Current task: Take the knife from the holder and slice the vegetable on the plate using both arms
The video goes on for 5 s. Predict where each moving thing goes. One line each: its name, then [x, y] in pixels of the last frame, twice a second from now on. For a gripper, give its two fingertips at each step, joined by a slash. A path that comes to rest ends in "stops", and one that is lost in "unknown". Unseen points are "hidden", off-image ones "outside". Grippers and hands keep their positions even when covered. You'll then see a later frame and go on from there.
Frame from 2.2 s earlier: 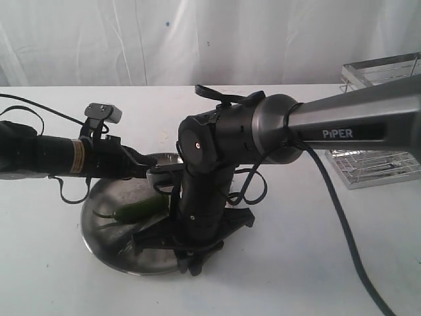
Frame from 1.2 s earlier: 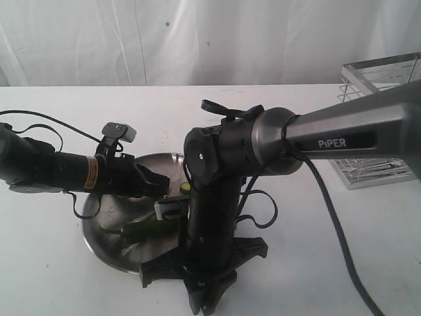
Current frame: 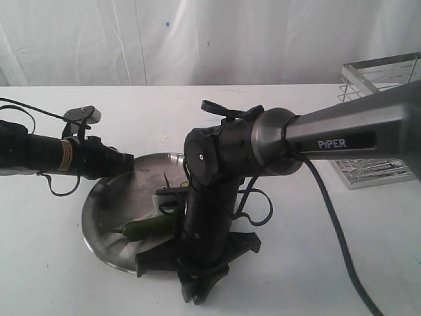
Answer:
robot's left gripper: [138, 167]/[139, 167] [154, 145]/[155, 144] [169, 162]/[170, 162] [169, 162]/[170, 162] [169, 162]/[170, 162] [169, 162]/[170, 162] [174, 171]/[175, 171] [174, 172]/[175, 172] [179, 174]/[180, 174] [186, 199]/[187, 199] [185, 203]/[186, 203]
robot's right gripper: [185, 302]/[198, 299] [192, 309]/[206, 304] [187, 300]/[201, 297] [187, 300]/[201, 298] [181, 308]/[196, 305] [176, 308]/[190, 306] [174, 308]/[188, 306] [174, 307]/[188, 305] [171, 303]/[185, 301] [171, 304]/[185, 303] outside

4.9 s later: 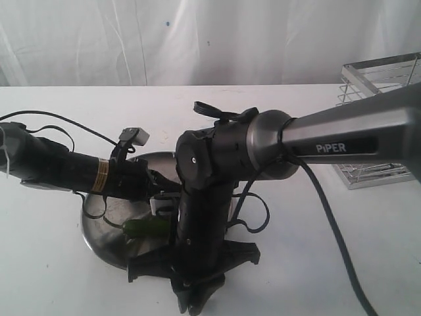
black knife: hidden hidden hidden hidden [180, 243] [177, 245] [176, 245] [175, 245] [173, 244] [168, 241] [165, 239]
green cucumber: [149, 228] [153, 236] [153, 237] [152, 234] [148, 231] [145, 232] [143, 232] [142, 232] [139, 232] [136, 232] [133, 232]
robot's left gripper: [186, 200]/[187, 200] [189, 195]/[190, 195] [200, 217]/[201, 217] [196, 214]/[197, 215] [161, 156]/[162, 156] [45, 168]/[48, 169] [115, 214]/[115, 218] [42, 157]/[45, 158] [70, 132]/[72, 134] outside [91, 223]/[91, 226]
robot's right gripper: [181, 313]/[195, 310] outside outside outside [189, 314]/[202, 310] [189, 314]/[202, 309] [189, 314]/[202, 309] [189, 314]/[202, 309] [189, 314]/[202, 309] [183, 307]/[196, 301] [180, 307]/[193, 301]

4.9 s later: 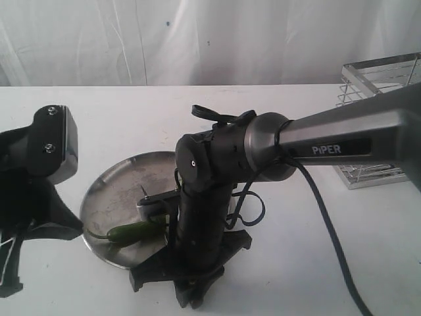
black knife: [165, 240] [163, 238] [173, 220] [199, 179] [203, 166] [200, 157] [200, 156] [200, 158] [197, 176] [177, 209] [175, 214]
green cucumber: [133, 232] [132, 231] [133, 231] [137, 230] [138, 224] [140, 200] [136, 197] [140, 202] stops
robot's left gripper: [74, 230]/[74, 233] [129, 191]/[139, 234] [123, 193]/[138, 230] [144, 217]/[154, 254] [148, 214]/[157, 238] [160, 181]/[167, 198] [151, 185]/[159, 201] [151, 184]/[164, 209] [145, 126]/[160, 137] [164, 156]/[165, 157] [135, 139]/[137, 140]
robot's right gripper: [181, 306]/[194, 301] [180, 307]/[193, 302] [180, 289]/[193, 285] [210, 242]/[223, 239] [220, 228]/[232, 224] [216, 219]/[227, 215] [215, 219]/[227, 215] [215, 218]/[227, 215] [201, 244]/[214, 241] [182, 275]/[195, 273] [179, 269]/[192, 267]

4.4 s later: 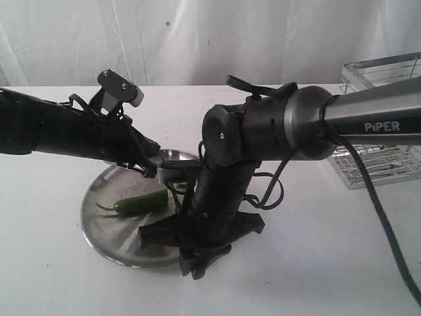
black knife: [178, 207] [176, 213] [174, 219] [173, 222] [173, 222] [173, 221] [173, 221] [173, 221] [173, 226] [173, 230] [172, 234]
robot's left gripper: [160, 150]/[162, 151] [150, 148]/[152, 148] [159, 132]/[161, 132] [159, 132]/[161, 132] [169, 145]/[171, 145] [178, 160]/[179, 161] [178, 160]/[179, 161] [178, 161]/[180, 161] [189, 172]/[190, 172] [189, 189]/[190, 189] [184, 208]/[185, 208]
robot's right gripper: [180, 272]/[193, 270] [180, 272]/[193, 270] [180, 282]/[193, 280] [172, 283]/[185, 281] [174, 288]/[187, 285] [174, 287]/[187, 285] [172, 284]/[185, 282] [172, 285]/[185, 282] [174, 289]/[187, 286] [176, 299]/[189, 297] [173, 299]/[187, 297]

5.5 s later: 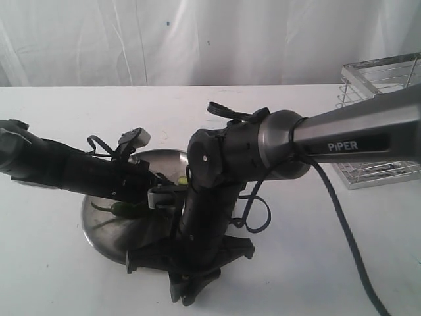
black knife: [172, 234] [166, 225] [167, 220] [169, 215] [168, 210] [166, 207] [168, 212] [174, 217] [174, 210] [169, 213] [174, 211]
green cucumber: [136, 207] [127, 209] [127, 208] [126, 208] [126, 208] [126, 208] [126, 208] [126, 208] [126, 208] [124, 210] [120, 211]
robot's left gripper: [184, 208]/[185, 208] [164, 157]/[165, 157] [151, 180]/[153, 180] [162, 167]/[163, 167] [162, 174]/[163, 174] [171, 168]/[172, 168] [169, 177]/[170, 176] [171, 172]/[172, 172] [175, 177]/[176, 177] [174, 184]/[175, 184] [183, 163]/[183, 162]
robot's right gripper: [173, 298]/[186, 296] [169, 282]/[182, 280] [172, 286]/[185, 284] [176, 274]/[189, 271] [174, 264]/[187, 261] [174, 261]/[187, 258] [176, 263]/[189, 260] [189, 271]/[201, 267] [190, 258]/[202, 253] stops

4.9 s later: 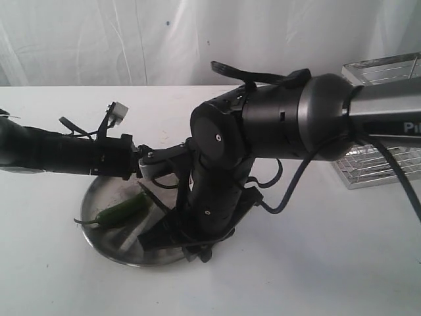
black knife: [168, 213] [197, 203] hidden hidden hidden [161, 207] stops
robot's left gripper: [182, 166]/[183, 166] [161, 128]/[162, 127] [112, 107]/[113, 106] [28, 137]/[30, 136] [30, 181]/[32, 180] outside [9, 162]/[11, 162] stops
robot's right gripper: [186, 259]/[198, 252] [214, 240]/[226, 233] [217, 173]/[230, 167] [198, 198]/[209, 194] [189, 227]/[210, 219] [367, 43]/[367, 43] outside outside outside outside outside

